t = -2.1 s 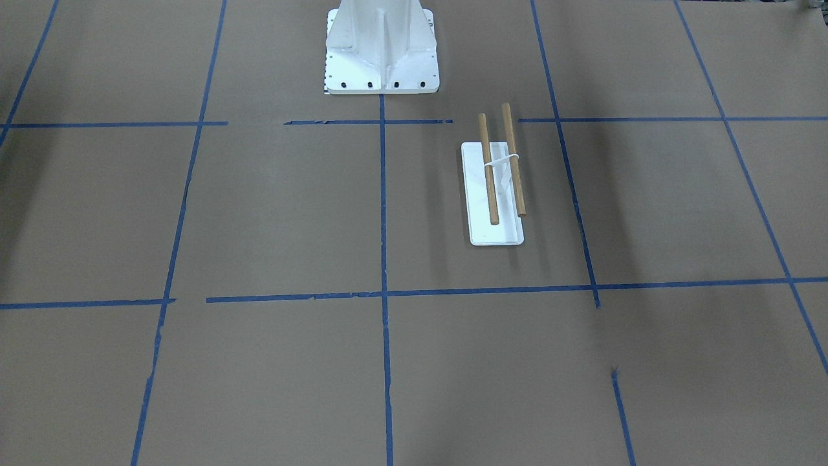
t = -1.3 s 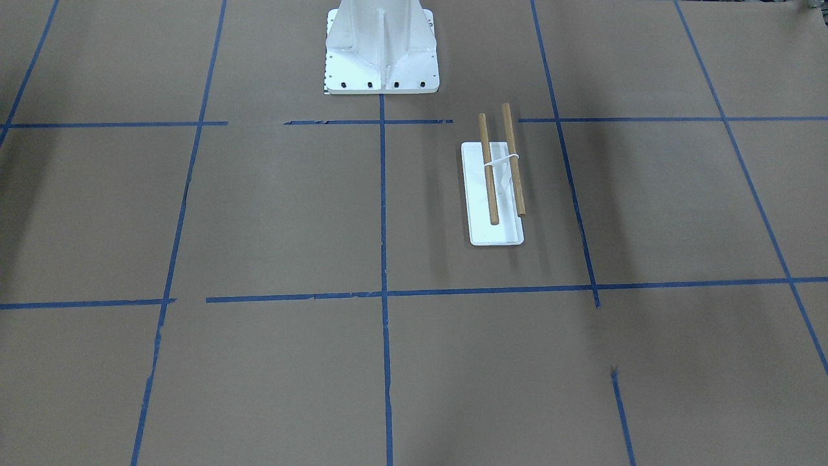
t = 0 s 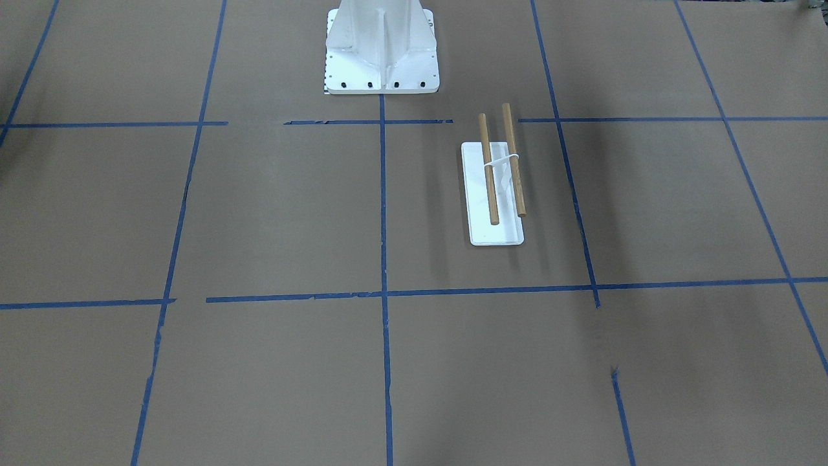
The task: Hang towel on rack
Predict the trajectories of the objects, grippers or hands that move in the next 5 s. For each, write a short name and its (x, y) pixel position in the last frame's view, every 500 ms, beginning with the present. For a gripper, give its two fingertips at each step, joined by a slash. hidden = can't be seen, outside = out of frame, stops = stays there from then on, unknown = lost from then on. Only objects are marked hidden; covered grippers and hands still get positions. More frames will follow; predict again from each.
purple towel: hidden hidden hidden hidden hidden (42, 244) (187, 215) (275, 189) (313, 165) (351, 141) (363, 133)
robot's left gripper: outside outside outside outside outside outside/(819, 195) (809, 218)/(769, 218) (686, 217)/(661, 222) (555, 184)/(540, 193) (491, 171)/(487, 182) (456, 154)/(460, 166)
robot's right gripper: outside outside outside outside outside outside (152, 229)/(148, 230) (294, 186)/(292, 186) (335, 156)/(334, 156) (346, 135)/(345, 136) (347, 130)/(346, 131)

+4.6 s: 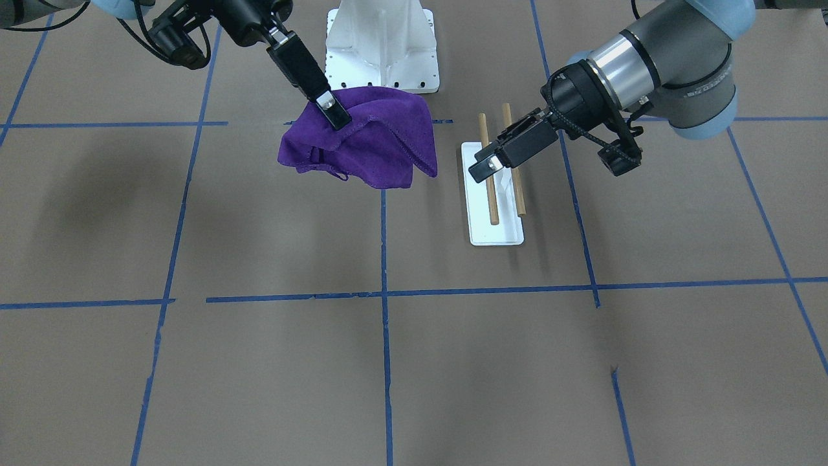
purple towel: (362, 135) (363, 132) (363, 130) (364, 128) (363, 128) (359, 134) (354, 140) (369, 140) (400, 137) (435, 132) (454, 129)
robot's left gripper: (477, 168)/(477, 180) (446, 150)/(449, 162) (429, 144)/(432, 156) (425, 141)/(427, 152) (421, 144)/(422, 152) (418, 141)/(418, 141) (423, 129)/(423, 129) (423, 117)/(423, 117) (433, 90)/(433, 89) (452, 64)/(451, 62) (467, 68)/(466, 66)
robot's right gripper: (347, 133)/(346, 134) (347, 128)/(347, 129) (348, 125)/(347, 126) (351, 124)/(350, 125) (351, 124)/(350, 125) (348, 123)/(347, 124) (339, 134)/(337, 135) (321, 142)/(308, 146) (265, 172)/(235, 178) (190, 216)/(141, 222) (96, 239)/(26, 243)

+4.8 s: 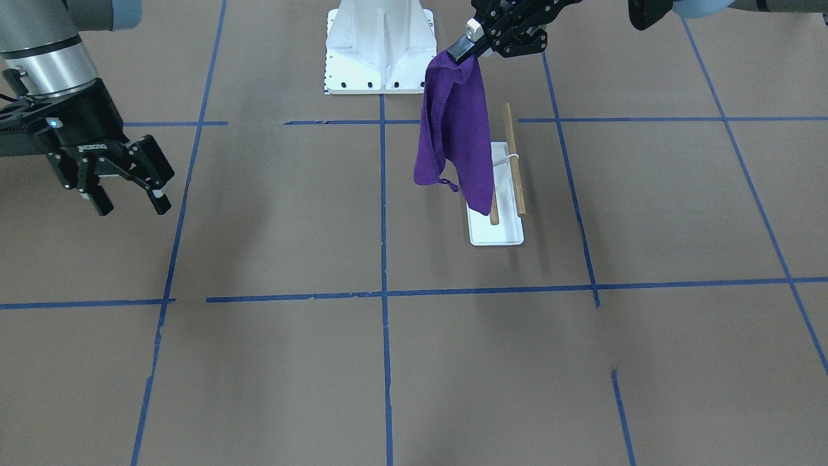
purple towel: (455, 129) (453, 127) (450, 125) (463, 128) (494, 136) (516, 144) (508, 150) (500, 156) stops
robot's left gripper: (460, 63)/(459, 62) (462, 85)/(461, 84) (458, 83)/(457, 83) (489, 86)/(488, 86) (577, 94)/(576, 94) (593, 119)/(592, 120) (619, 124)/(594, 139) (642, 117)/(596, 139) (719, 138)/(660, 156) outside/(778, 179) outside
robot's right gripper: (144, 234)/(83, 238) (24, 233)/outside outside outside outside outside outside outside outside outside outside

